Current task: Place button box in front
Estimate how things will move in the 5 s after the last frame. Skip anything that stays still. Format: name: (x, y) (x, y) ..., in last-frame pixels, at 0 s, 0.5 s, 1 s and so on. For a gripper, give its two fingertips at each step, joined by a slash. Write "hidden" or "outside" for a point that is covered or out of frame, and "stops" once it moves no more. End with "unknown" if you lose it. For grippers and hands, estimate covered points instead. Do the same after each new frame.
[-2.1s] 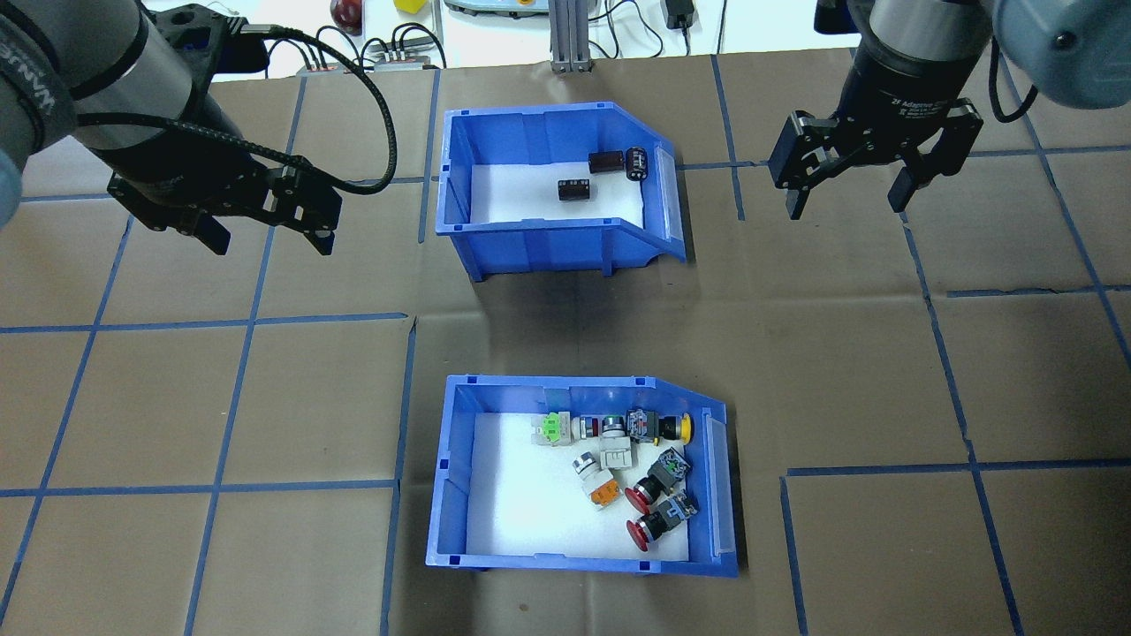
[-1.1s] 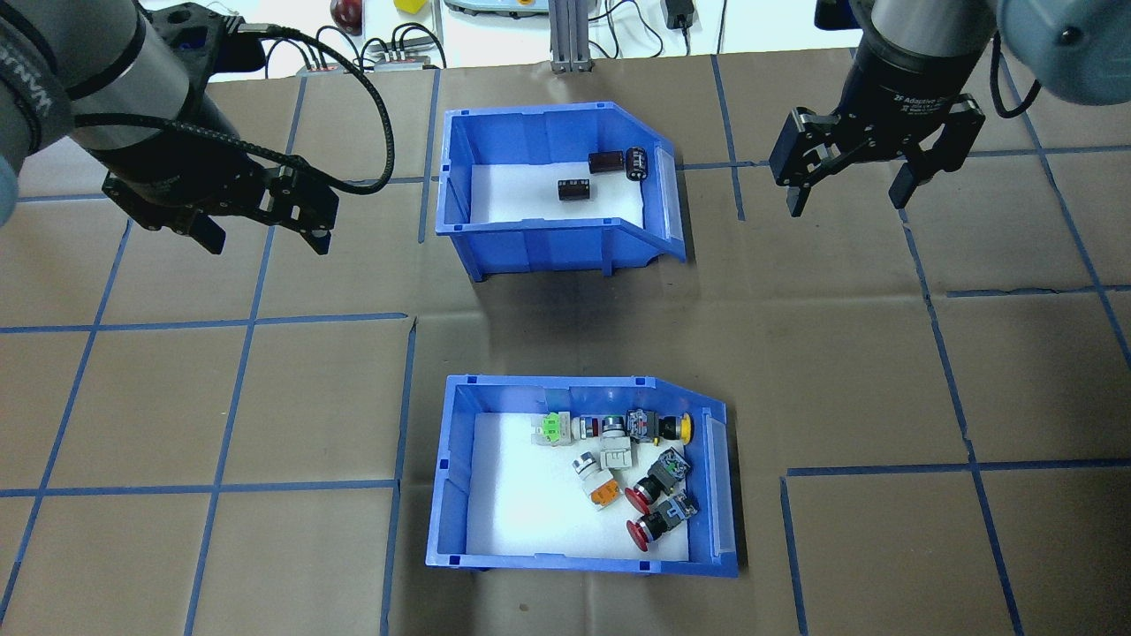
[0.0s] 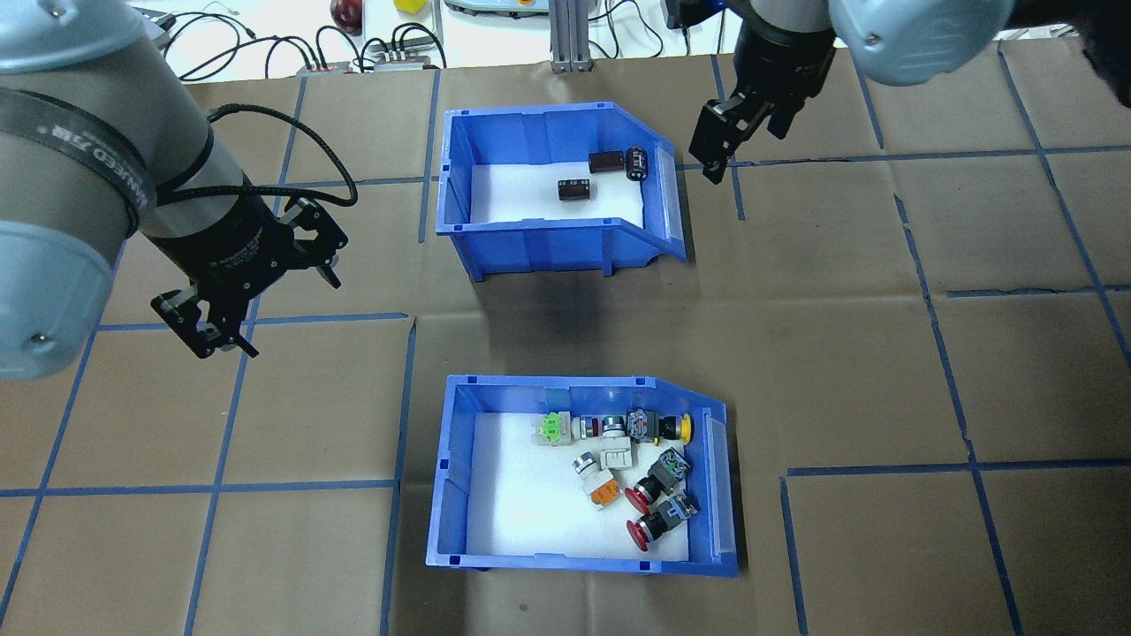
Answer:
blue bin with buttons: (581, 475) (581, 475) (581, 475) (581, 475) (581, 475) (581, 475) (582, 476) (576, 460) (546, 394) (513, 292) (535, 203)
blue bin with black capacitors: (560, 191) (560, 191) (560, 191) (560, 191) (560, 191) (562, 188) (576, 171) (656, 132) (781, 119) (872, 148) (917, 193)
robot's left gripper: (253, 346)/(331, 286) (351, 432)/(392, 350) (442, 521)/(461, 434) (500, 590)/(505, 500) (519, 605)/(520, 513) (547, 598)/(544, 525) (553, 585)/(552, 572) (554, 564)/(554, 564) (516, 486)/(516, 486) (482, 375)/(482, 375) (511, 267)/(511, 267)
robot's right gripper: (714, 177)/(774, 137) (629, 198)/(656, 141) (557, 240)/(566, 180) (528, 271)/(531, 213) (524, 265)/(525, 244) (531, 248)/(531, 244) (546, 218)/(546, 215) (627, 171)/(627, 168) (772, 159)/(771, 156) (872, 188)/(871, 184) (921, 242)/(920, 238)

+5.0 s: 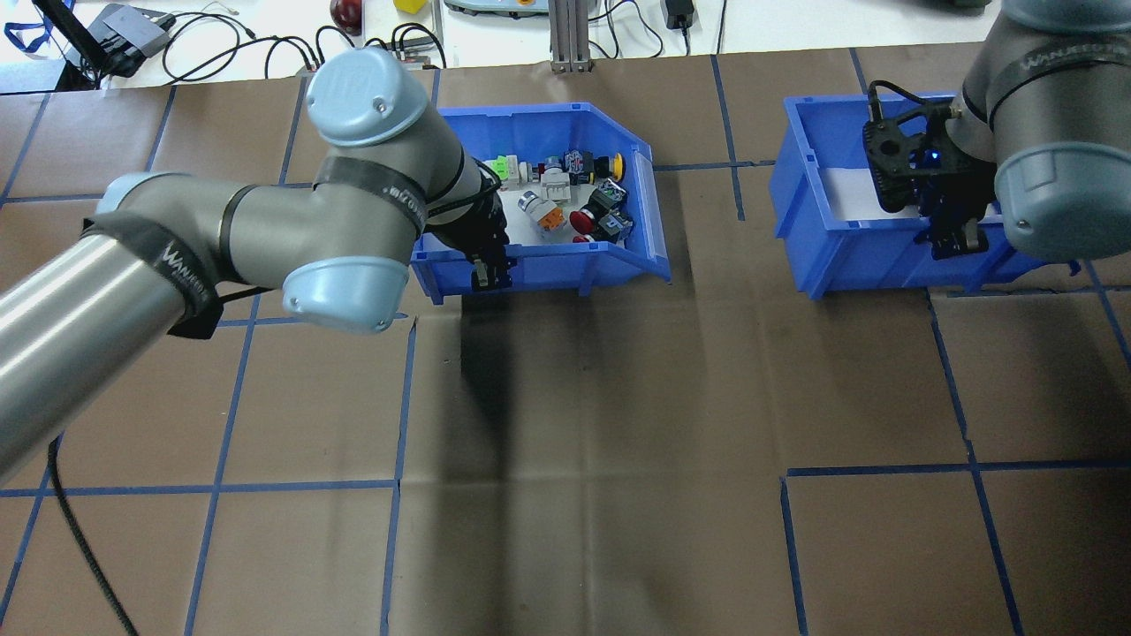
blue bin with buttons: (535, 201) (575, 173) (594, 167) (594, 178) (588, 191) stops
blue bin with black capacitors: (917, 194) (928, 220) (931, 236) (928, 269) (921, 304) (907, 334) (856, 348) (794, 377) (740, 405) (697, 419) (676, 420)
robot's left gripper: (512, 266)/(512, 266) (557, 226)/(557, 226) (573, 222)/(573, 221) (576, 250)/(574, 193) (561, 242)/(555, 186) (527, 242)/(531, 178) (414, 253)/(479, 195) (340, 207)/(432, 198) (324, 248)/(412, 260) (282, 239)/(370, 245) (258, 222)/(350, 226)
robot's right gripper: (921, 243)/(920, 239) (938, 272)/(937, 268) (940, 287)/(938, 283) (938, 324)/(936, 320) (937, 371)/(936, 366) (916, 402)/(915, 397) (852, 422)/(851, 416) (781, 455)/(781, 449) (718, 492)/(717, 486) (673, 501)/(672, 494) (657, 502)/(656, 496)

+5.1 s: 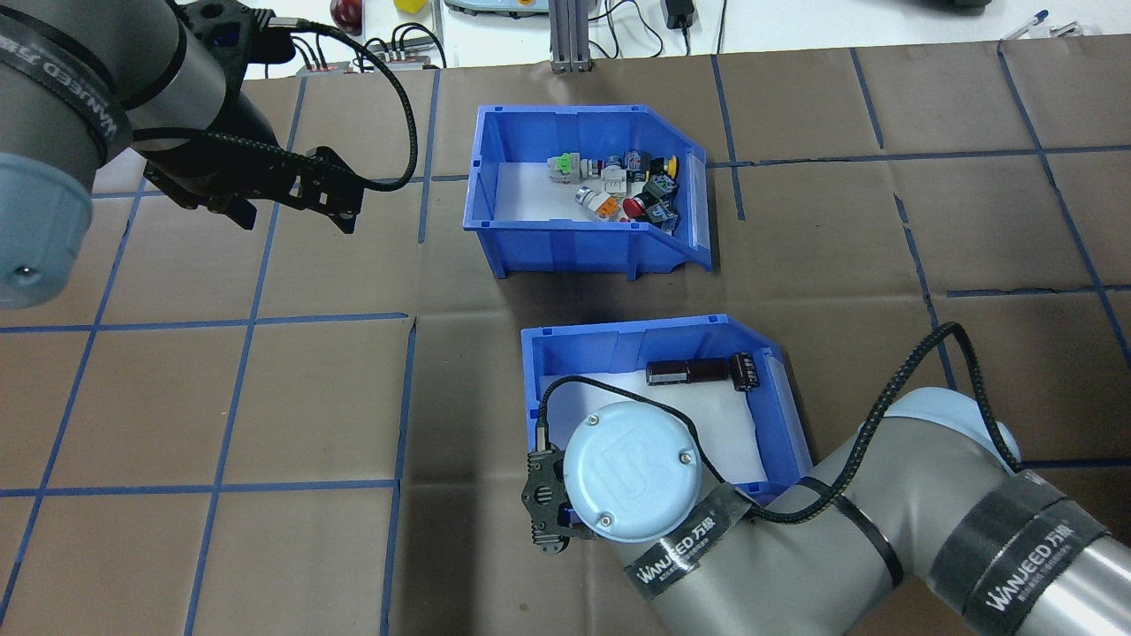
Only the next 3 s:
robot's right gripper: (650, 501)/(649, 493) (643, 540)/(635, 454) (648, 520)/(643, 432) (706, 474)/(713, 383) (760, 373)/(803, 298) (808, 275)/(888, 230) (813, 224)/(908, 209)

